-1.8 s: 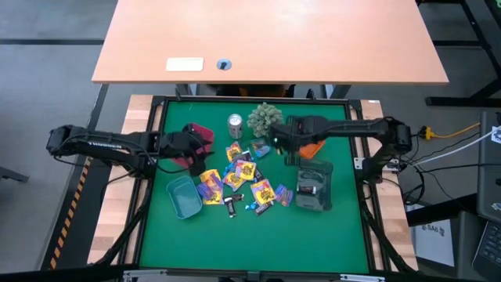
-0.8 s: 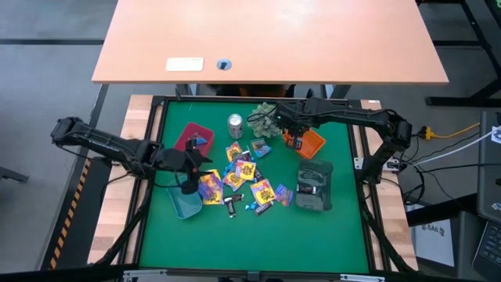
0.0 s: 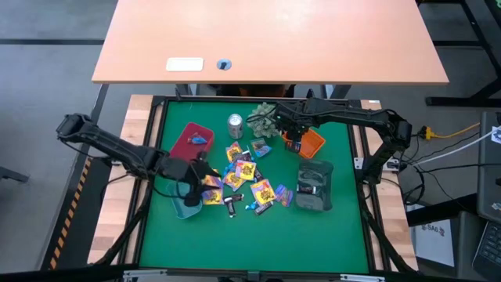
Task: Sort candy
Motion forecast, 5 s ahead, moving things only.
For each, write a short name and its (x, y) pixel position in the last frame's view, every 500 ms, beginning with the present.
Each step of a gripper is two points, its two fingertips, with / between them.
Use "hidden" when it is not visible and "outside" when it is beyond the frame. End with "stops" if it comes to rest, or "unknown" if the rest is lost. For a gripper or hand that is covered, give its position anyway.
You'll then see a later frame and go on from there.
purple and blue candy packet: (209, 187) hidden hidden hidden hidden hidden (213, 179) (204, 155) (196, 146) stops
robot's left gripper: (222, 179)/(220, 189) (222, 185)/(221, 194) (221, 182)/(220, 191) (220, 184)/(220, 190) (220, 186)/(220, 188) (221, 186)/(221, 186) (222, 175)/(222, 175) (208, 151)/(208, 151) (197, 141)/(197, 141) (196, 140)/(196, 141) (194, 137)/(198, 142)
robot's right gripper: (290, 136)/(292, 131) (290, 136)/(292, 131) (290, 136)/(292, 131) (290, 136)/(292, 131) (290, 136)/(292, 131) (290, 136)/(291, 131) (289, 135)/(290, 130) (288, 135)/(289, 130) (287, 137)/(288, 132) (286, 137)/(288, 132) (279, 143)/(280, 139)

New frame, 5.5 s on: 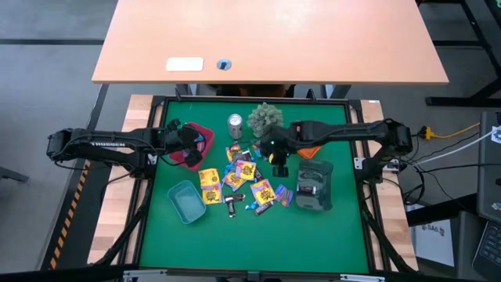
robot's left gripper: (197, 136)/(200, 142) (197, 136)/(200, 142) (197, 136)/(200, 142) (197, 136)/(200, 142) (197, 136)/(200, 141) (198, 137)/(202, 143) (199, 138)/(202, 144) (203, 140)/(206, 145) (208, 145)/(210, 151) (217, 142)/(219, 149) (217, 142)/(219, 149)
robot's right gripper: (267, 161)/(267, 156) (272, 169)/(271, 164) (263, 163)/(262, 158) (263, 155)/(262, 150) (262, 158)/(261, 153) (261, 156)/(261, 156) (262, 156)/(262, 156) (261, 154)/(261, 154) (250, 150)/(250, 150) (240, 147)/(240, 147) (225, 144)/(225, 144)

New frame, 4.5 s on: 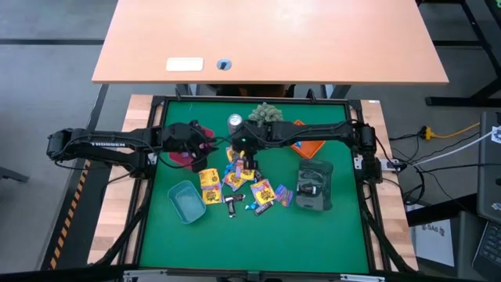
blue candy packet: hidden hidden (223, 146) (222, 146) (221, 146) (221, 146) (220, 145) (219, 145) (209, 139) (200, 136) (196, 136)
robot's left gripper: (217, 142)/(219, 149) (217, 142)/(219, 149) (217, 142)/(219, 149) (218, 143)/(219, 150) (218, 146)/(218, 146) (218, 146)/(218, 146) (217, 145)/(217, 146) (216, 146)/(216, 146) (206, 139)/(206, 139) (196, 139)/(196, 139) (189, 139)/(190, 140)
robot's right gripper: (240, 147)/(240, 147) (225, 144)/(225, 144) (220, 146)/(220, 146) (215, 143)/(215, 143) (215, 143)/(215, 143) (215, 145)/(215, 141) (222, 147)/(222, 140) (247, 152)/(247, 145) (263, 166)/(263, 160) (277, 181)/(276, 175) (289, 185)/(288, 178)

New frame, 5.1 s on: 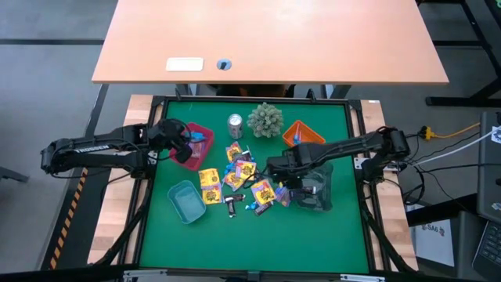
robot's right gripper: (289, 185)/(288, 178) (286, 183)/(285, 177) (272, 178)/(271, 171) (259, 162)/(259, 156) (253, 164)/(255, 159) (254, 166)/(256, 162) (253, 166)/(256, 162) (250, 171)/(253, 167) stops

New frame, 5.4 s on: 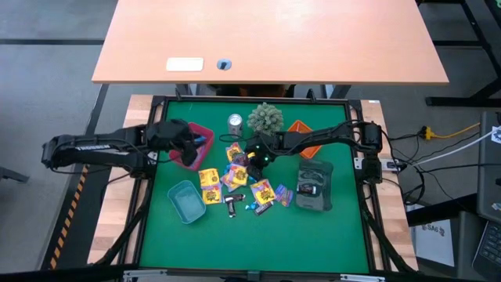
yellow Sour Patch packet: (238, 175) (236, 176) (235, 176) (234, 177) (233, 177) (231, 176) (230, 175) (230, 175) (227, 172) (205, 185) (188, 200)
robot's left gripper: (203, 137)/(206, 143) (214, 151)/(217, 158) (221, 163)/(224, 168) (225, 167)/(227, 172) (228, 170)/(230, 176) (229, 172)/(230, 175) (229, 173)/(229, 173) (229, 173)/(229, 173) (227, 170)/(227, 170) (208, 186)/(208, 186) (185, 200)/(185, 200)

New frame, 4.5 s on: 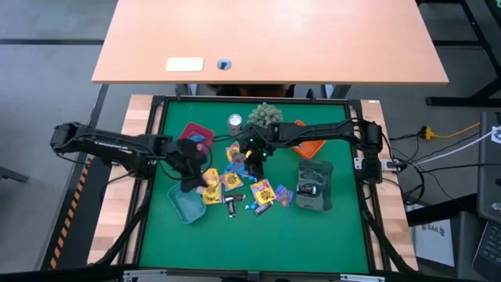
yellow Sour Patch packet: (204, 186) (187, 201) (190, 197) (189, 200) stops
robot's left gripper: (206, 187)/(206, 187) (185, 199)/(185, 199) (188, 193)/(188, 195) (192, 190)/(192, 195) (198, 190)/(198, 196) (210, 180)/(211, 186) (220, 169)/(221, 175) (225, 167)/(227, 172) (231, 162)/(235, 166) stops
robot's right gripper: (245, 170)/(245, 163) (245, 170)/(246, 164) (245, 170)/(246, 164) (245, 170)/(246, 164) (245, 170)/(246, 164) (248, 170)/(248, 164) (260, 168)/(260, 161) (279, 176)/(278, 168) (267, 176)/(267, 169) stops

